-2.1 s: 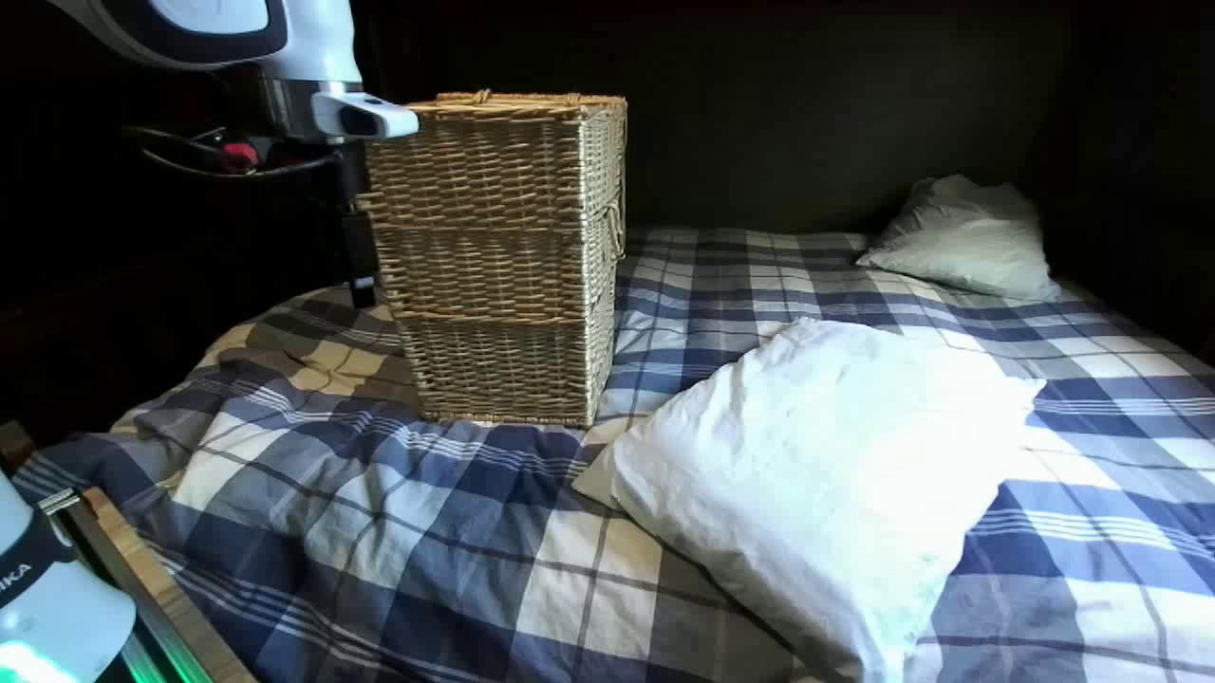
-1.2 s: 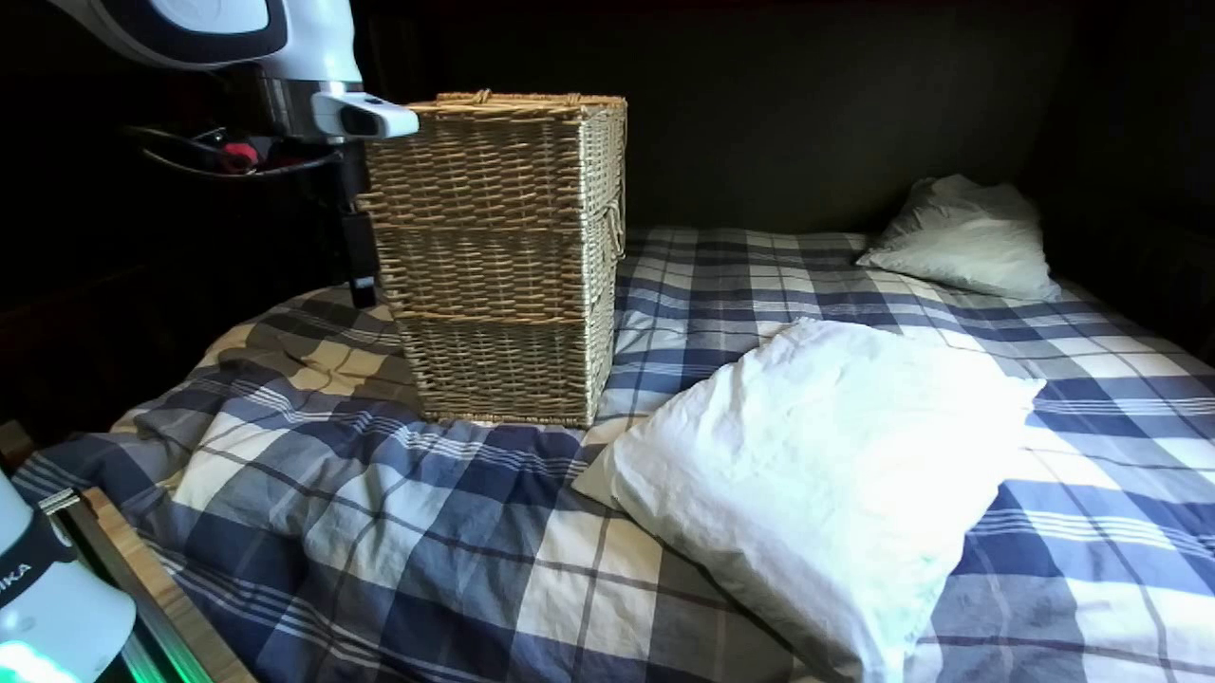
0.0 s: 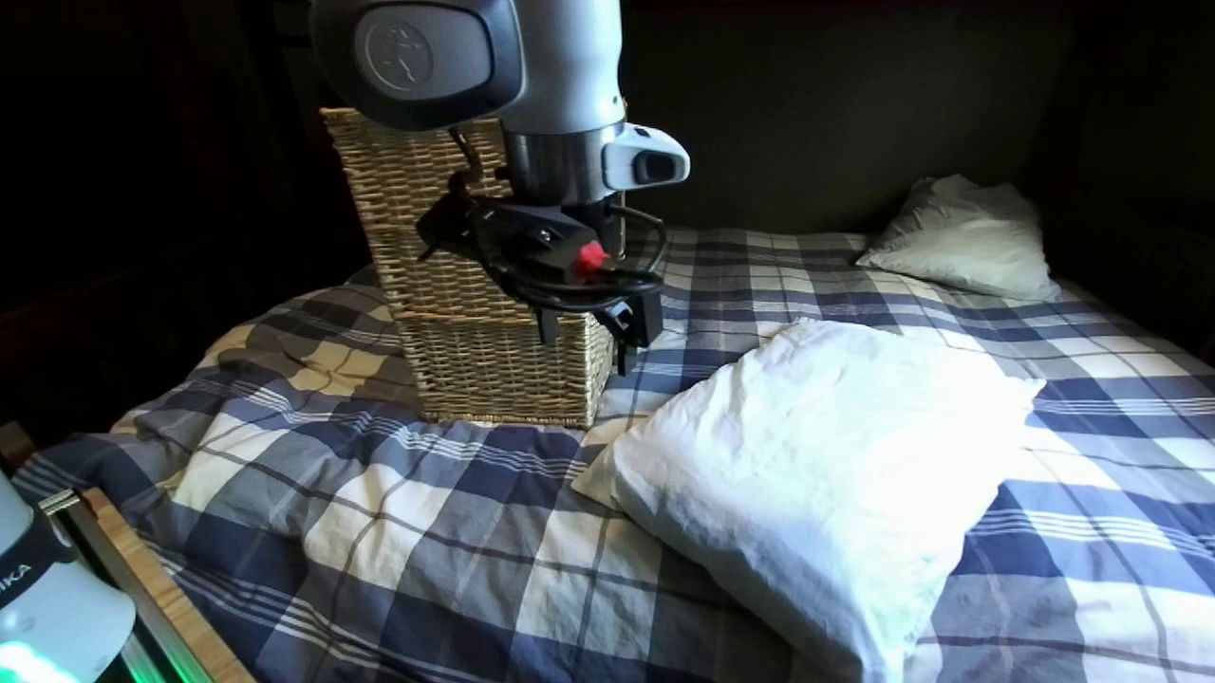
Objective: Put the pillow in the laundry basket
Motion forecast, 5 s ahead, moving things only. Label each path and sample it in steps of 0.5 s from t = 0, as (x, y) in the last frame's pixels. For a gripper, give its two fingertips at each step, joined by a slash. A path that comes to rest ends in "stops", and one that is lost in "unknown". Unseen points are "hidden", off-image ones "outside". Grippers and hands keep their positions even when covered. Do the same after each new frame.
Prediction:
gripper: (625, 371)/(553, 343) (645, 350)/(570, 320) (646, 346)/(575, 307) (729, 394)/(657, 347) (804, 470)/(734, 422) (876, 539)/(800, 482) (887, 552)/(812, 494) (887, 556)/(812, 499) (901, 587)/(825, 532) (897, 607)/(824, 555) (842, 592)/(792, 550)

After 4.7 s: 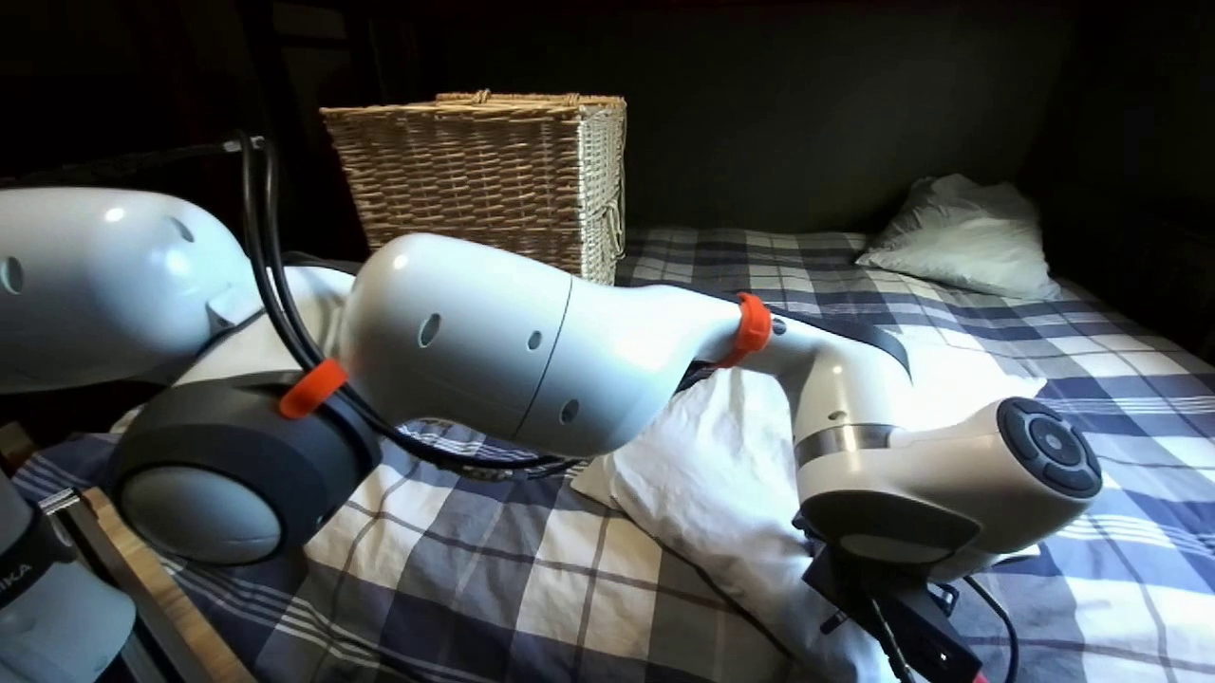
large white pillow: (820, 471) (813, 469) (805, 451) (803, 402) (813, 318) (836, 246) (867, 198) (888, 136) (885, 82) (833, 60) (828, 58)
gripper: (883, 609)/(814, 557) (826, 578)/(788, 544) (779, 528)/(770, 518) (775, 431)/(769, 423) (810, 237)/(803, 228) (846, 84)/(840, 73) outside outside outside outside outside

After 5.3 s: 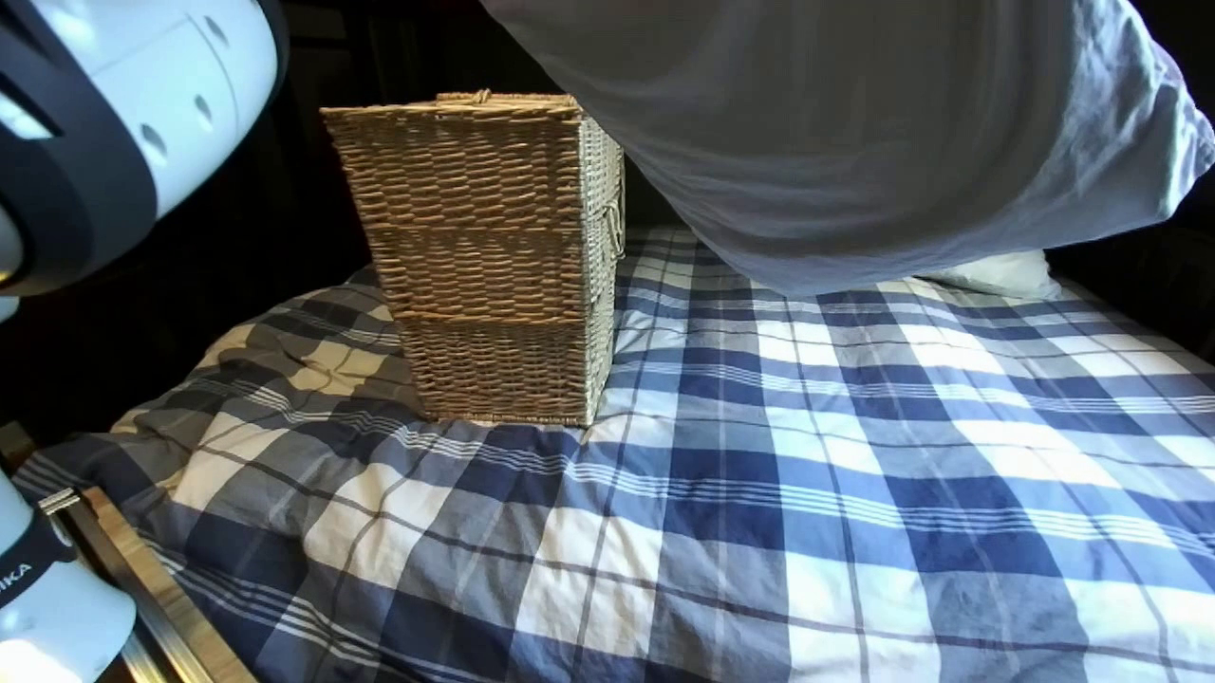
large white pillow: (847, 61) (774, 29) (657, 9) (580, 5) (513, 4) (451, 4) (430, 6) (447, 10) (464, 14) stops

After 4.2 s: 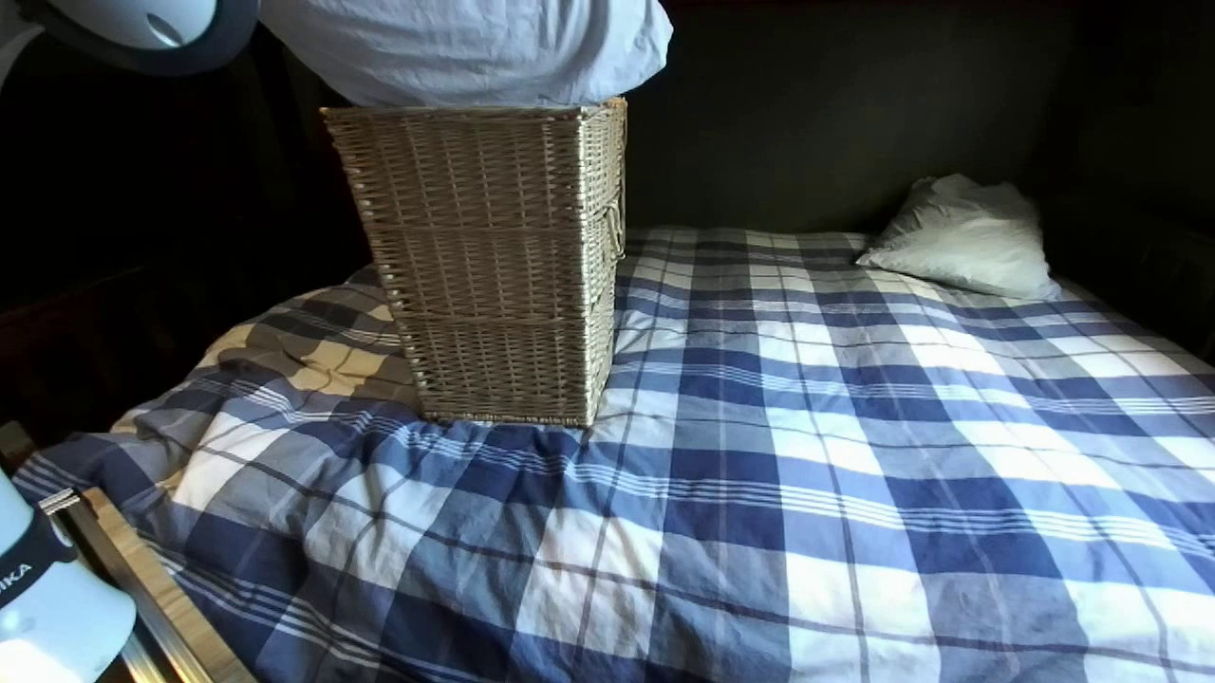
large white pillow: (471, 15) (468, 19) (465, 24) (464, 58) (466, 152) (462, 214) stops

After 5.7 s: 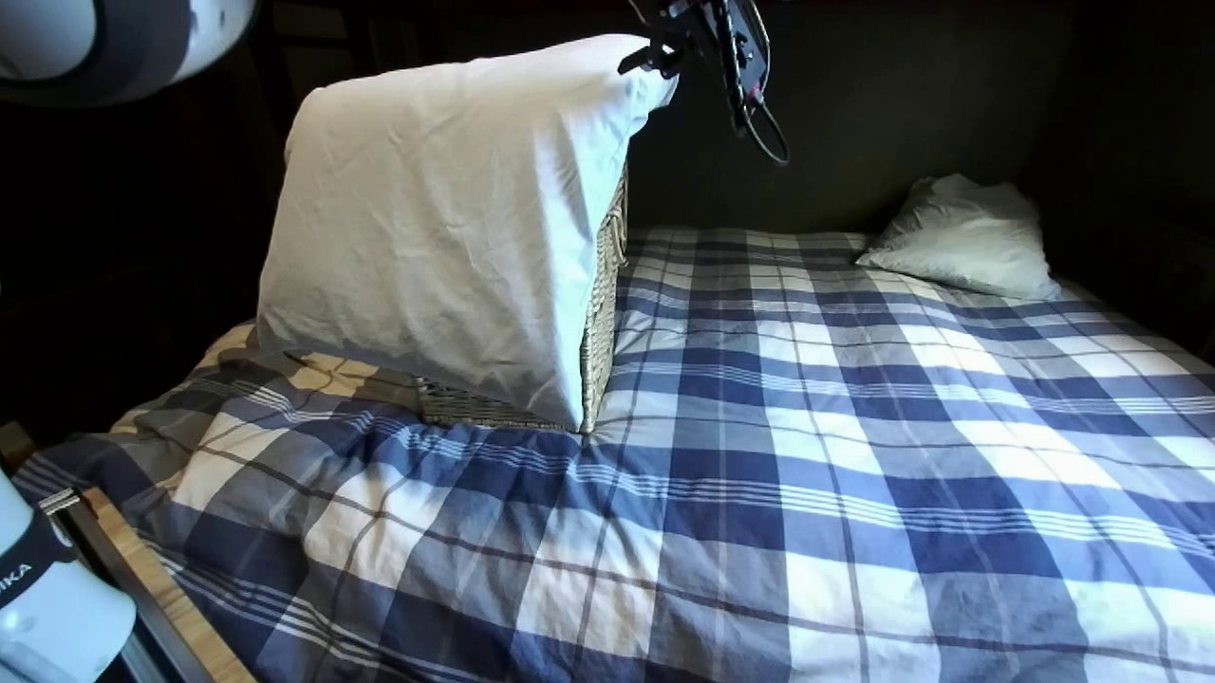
large white pillow: (456, 216) (456, 216) (452, 216) (442, 210) (438, 176) (403, 174) (383, 192) (398, 201) (408, 195) (419, 200) (429, 220)
wicker laundry basket: (492, 260) (492, 260) (492, 260) (486, 258) (488, 258) (467, 252) (459, 251) (469, 256) (474, 256) (480, 257) (486, 260)
gripper: (621, 71)/(570, 0) (645, 106)/(593, 43) (616, 143)/(569, 85) (574, 102)/(545, 67) (528, 6)/outside (469, 23)/(461, 15) (471, 76)/(464, 71) (496, 88)/(488, 83) (516, 49)/(474, 25) outside outside

